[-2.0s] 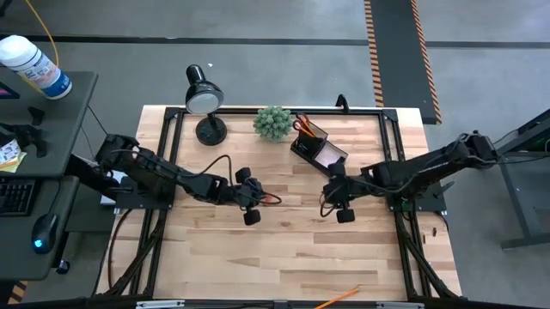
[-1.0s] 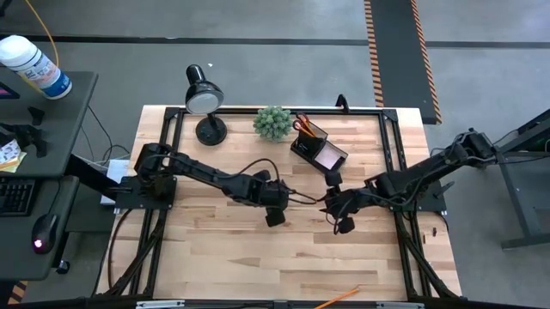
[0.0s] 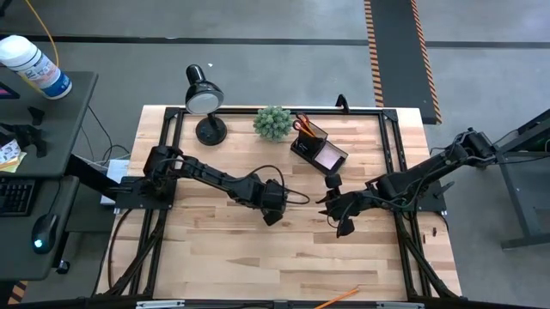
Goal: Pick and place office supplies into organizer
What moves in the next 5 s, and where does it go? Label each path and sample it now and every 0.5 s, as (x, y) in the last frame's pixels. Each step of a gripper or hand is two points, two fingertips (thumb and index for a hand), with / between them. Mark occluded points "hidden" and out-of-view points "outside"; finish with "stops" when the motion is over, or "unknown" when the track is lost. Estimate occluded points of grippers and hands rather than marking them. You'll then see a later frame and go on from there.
robot's left gripper: (265, 194)/(270, 202) (265, 196)/(269, 202) (267, 198)/(268, 200) (272, 187)/(273, 190) (282, 163)/(282, 167) (298, 150)/(298, 153) (308, 152)/(307, 155) (304, 150)/(303, 152) (306, 147)/(305, 150) (306, 145)/(303, 150) (304, 144)/(300, 152)
robot's right gripper: (318, 212)/(316, 204) (318, 212)/(316, 205) (319, 212)/(317, 205) (319, 212)/(317, 205) (326, 223)/(323, 216) (328, 203)/(329, 195) (330, 198)/(332, 191) (330, 199)/(331, 191) (329, 200)/(330, 192) (328, 201)/(329, 193) (329, 206)/(330, 198)

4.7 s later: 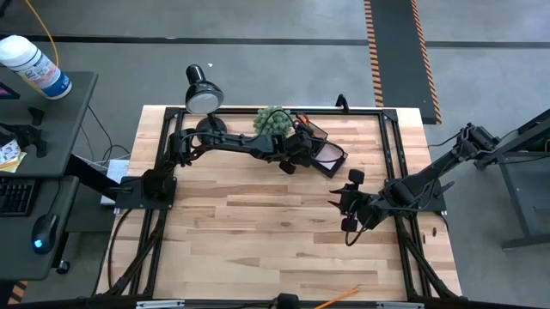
robot's left gripper: (308, 143)/(304, 151) (301, 148)/(296, 154) (301, 161)/(297, 167) (300, 179)/(296, 185) stops
robot's right gripper: (328, 201)/(329, 193) (331, 213)/(331, 205) (352, 250)/(349, 242) (367, 268)/(364, 260) (361, 274)/(357, 266) (363, 288)/(359, 280) (362, 291)/(358, 283) (361, 296)/(357, 288) (360, 295)/(356, 287) (357, 292)/(355, 289) (351, 285)/(351, 285)

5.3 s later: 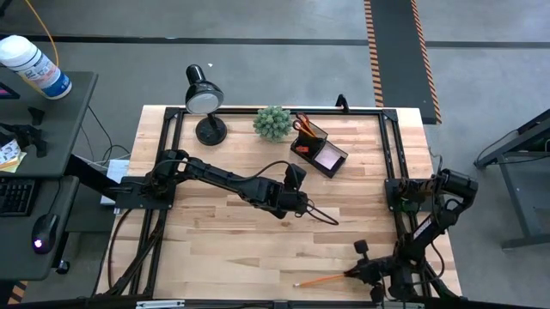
orange pencil: (320, 280) (317, 266) (314, 251) (313, 248) (313, 248) (313, 248) (313, 248) hidden hidden hidden hidden
robot's left gripper: (299, 182)/(295, 189) (292, 180)/(288, 187) (278, 184)/(274, 191) (273, 191)/(269, 198) (262, 197)/(258, 204) (258, 199)/(255, 205) (258, 198)/(254, 205) stops
robot's right gripper: (345, 276)/(345, 276) (341, 266)/(341, 266) (339, 260)/(339, 260) (328, 256)/(328, 255) (308, 250)/(308, 245) (296, 247)/(295, 241) (287, 249)/(286, 242) (288, 247)/(287, 240) (288, 245)/(287, 244) (290, 243)/(290, 243) (293, 208)/(293, 207)

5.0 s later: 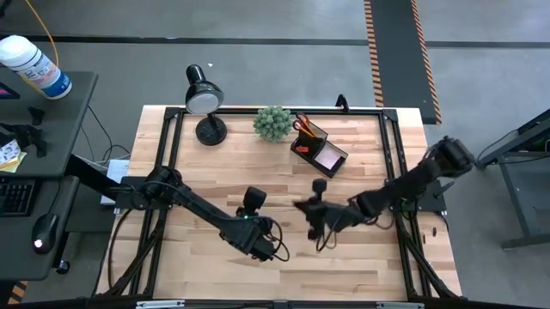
robot's left gripper: (255, 196)/(252, 202) (254, 202)/(251, 209) (255, 203)/(253, 209) (256, 203)/(254, 209) (256, 202)/(254, 209) (256, 202)/(254, 209) (256, 202)/(255, 209) (256, 196)/(254, 202) (268, 182)/(266, 188) (278, 178)/(277, 186) (264, 171)/(264, 181)
robot's right gripper: (293, 208)/(293, 207) (297, 150)/(297, 149) (314, 115)/(314, 114) (298, 103)/(298, 102) (295, 102)/(295, 102) (293, 106)/(294, 103) (292, 107)/(293, 105) (287, 126)/(287, 126) (305, 165)/(305, 165) (322, 173)/(322, 173) (323, 172)/(323, 172)

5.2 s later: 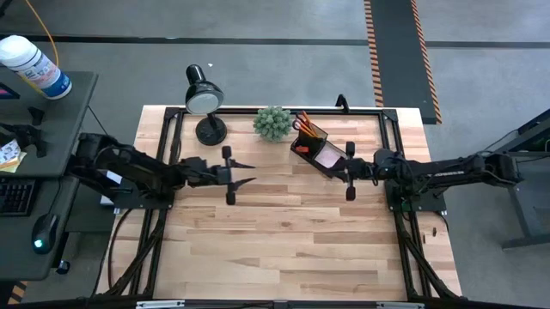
robot's left gripper: (256, 169)/(257, 178) (236, 162)/(238, 171) (229, 159)/(231, 168) (219, 156)/(221, 165) (215, 157)/(218, 166) (217, 158)/(219, 167) (219, 160)/(221, 168) (219, 160)/(221, 168) (220, 162)/(221, 171) stops
robot's right gripper: (322, 171)/(322, 171) (321, 170)/(321, 170) (321, 170)/(321, 170) (321, 169)/(321, 169) (326, 166)/(326, 166) (339, 169)/(339, 169) (348, 166)/(348, 166) (348, 172)/(348, 172) (345, 176)/(345, 176) stops

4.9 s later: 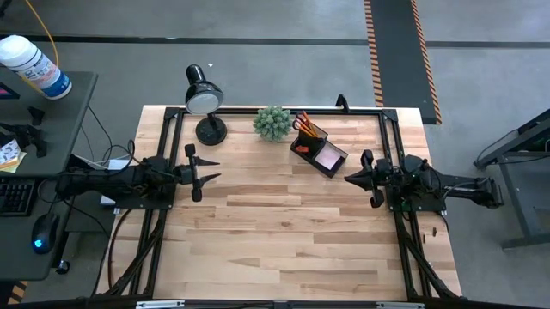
human hand: outside outside outside outside outside outside outside outside (1, 294)/(3, 282) (10, 270)/(18, 256) (19, 246)/(34, 230)

